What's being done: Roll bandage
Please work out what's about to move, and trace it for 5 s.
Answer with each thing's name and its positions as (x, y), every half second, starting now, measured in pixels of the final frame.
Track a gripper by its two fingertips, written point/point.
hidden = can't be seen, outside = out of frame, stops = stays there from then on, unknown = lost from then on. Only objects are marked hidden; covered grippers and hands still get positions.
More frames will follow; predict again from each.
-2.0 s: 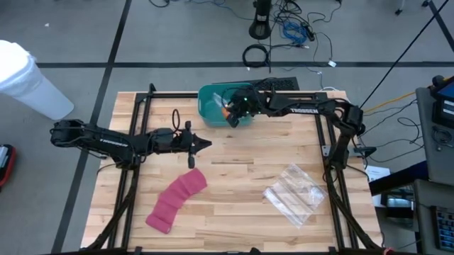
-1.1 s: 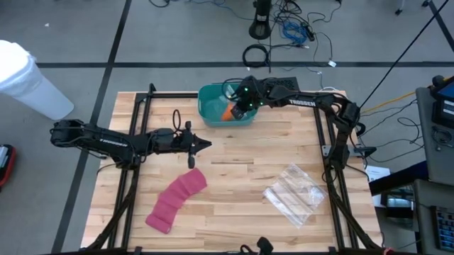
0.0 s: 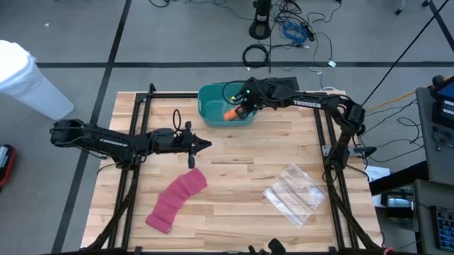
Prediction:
robot's left gripper: (211, 143)/(212, 145) (212, 143)/(212, 144) (211, 144)/(212, 145) (203, 158)/(203, 160) (198, 173)/(198, 174) (200, 162)/(200, 164) (196, 170)/(196, 172) (194, 173)/(194, 175) (197, 172)/(197, 174) (203, 178)/(203, 180) (202, 187)/(202, 188)
robot's right gripper: (243, 106)/(246, 103) (243, 113)/(244, 112) (237, 111)/(238, 109) (233, 137)/(233, 134) (225, 166)/(225, 162) (222, 162)/(223, 161) (217, 158)/(217, 158) (227, 144)/(227, 144) (242, 156)/(242, 156) (236, 167)/(236, 167) (234, 167)/(234, 166)

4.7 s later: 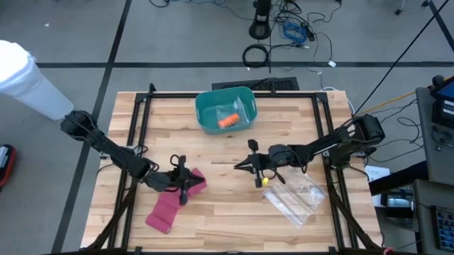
pink bandage: (175, 200) (175, 200) (175, 200) (175, 200) (175, 200) (176, 197) (180, 195) (193, 197) (206, 200) (214, 202) (214, 202)
robot's left gripper: (205, 180)/(205, 182) (198, 193)/(198, 195) (186, 209)/(186, 212) (160, 231)/(162, 233) (153, 236)/(154, 239) (155, 228)/(156, 231) (162, 223)/(163, 226) (167, 219)/(168, 222) (177, 210)/(177, 212) (198, 192)/(198, 196) (176, 197)/(177, 200)
robot's right gripper: (234, 167)/(234, 167) (234, 167)/(234, 166) (235, 171)/(235, 170) (226, 183)/(225, 182) (194, 189)/(193, 185) (192, 192)/(189, 184) (210, 170)/(210, 170) (242, 163)/(242, 163) (272, 180)/(272, 180) (266, 201)/(265, 197) (238, 192)/(237, 184)

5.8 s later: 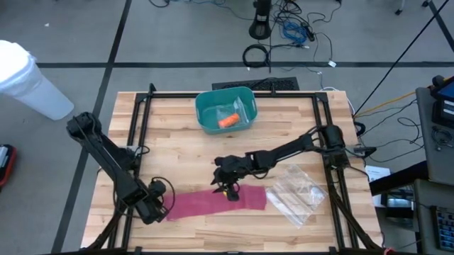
robot's left gripper: (155, 206)/(157, 208) (169, 191)/(171, 194) (185, 189)/(186, 192) (166, 201)/(166, 204) (157, 206)/(158, 210) (152, 210)/(152, 213) (158, 213)/(159, 216) (158, 210)/(159, 214) (158, 206)/(159, 206) (166, 203)/(166, 203) (185, 196)/(185, 196)

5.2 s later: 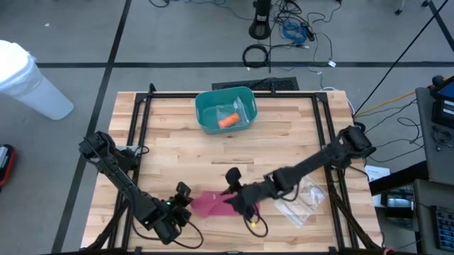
pink bandage: (221, 203) (225, 204) (225, 204) (226, 203) (226, 203) (227, 203) (228, 203) (227, 199) (228, 186) (234, 175) (235, 174)
robot's left gripper: (193, 199)/(193, 199) (200, 204)/(200, 204) (200, 203)/(200, 203) (202, 201)/(202, 201) (204, 203)/(204, 203) (206, 199)/(206, 199) (208, 199)/(208, 199) (201, 186)/(201, 186) (184, 174)/(185, 175) (198, 172)/(199, 173) (218, 171)/(217, 173)
robot's right gripper: (223, 198)/(221, 193) (221, 199)/(220, 195) (227, 196)/(226, 192) (225, 203)/(224, 199) (226, 202)/(224, 198) (227, 205)/(224, 201) (225, 201)/(223, 198) (222, 187)/(222, 187) (235, 160)/(235, 160) (250, 150)/(250, 150) (251, 148)/(251, 148)

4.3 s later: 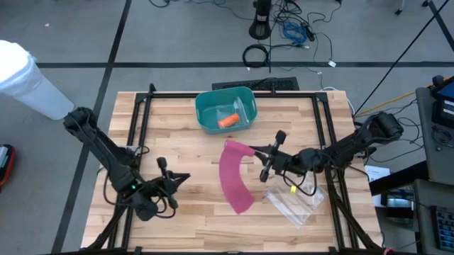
pink bandage: (233, 176) (234, 175) (236, 174) (236, 174) (236, 175) (234, 174) (231, 165) (232, 168) (233, 171) (233, 174) (232, 179)
robot's left gripper: (190, 174)/(190, 175) (213, 171)/(213, 173) (223, 163)/(223, 171) (231, 157)/(231, 168) (231, 162)/(231, 163) (230, 152)/(230, 152) (229, 146)/(230, 147) (229, 150)/(229, 150) (228, 157)/(228, 157) (227, 169)/(227, 169) (224, 194)/(224, 194)
robot's right gripper: (248, 148)/(248, 148) (251, 148)/(251, 148) (251, 146)/(251, 146) (250, 147)/(250, 147) (250, 152)/(250, 152) (249, 163)/(249, 163) (240, 170)/(240, 170) (241, 175)/(241, 175) (242, 174)/(242, 174) stops

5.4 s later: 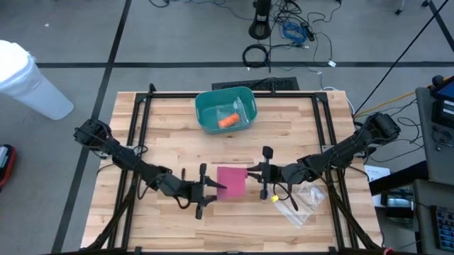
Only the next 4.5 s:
pink bandage: (231, 183) (232, 182) (232, 179) (233, 166) (235, 169) (238, 174) (238, 176) (237, 176) (232, 185) (229, 190)
robot's left gripper: (227, 189)/(226, 198) (229, 189)/(227, 200) (226, 175)/(227, 193) (220, 180)/(219, 198) (219, 165)/(221, 182) (225, 159)/(229, 175) (229, 163)/(229, 163) (229, 158)/(229, 158) (223, 203)/(223, 203) (220, 219)/(220, 219)
robot's right gripper: (242, 170)/(242, 170) (243, 168)/(243, 168) (243, 168)/(243, 168) (243, 162)/(243, 162) (246, 165)/(246, 165) (249, 171)/(249, 171) (250, 177)/(250, 177) (248, 180)/(248, 180) (245, 161)/(245, 161) (243, 158)/(243, 158)

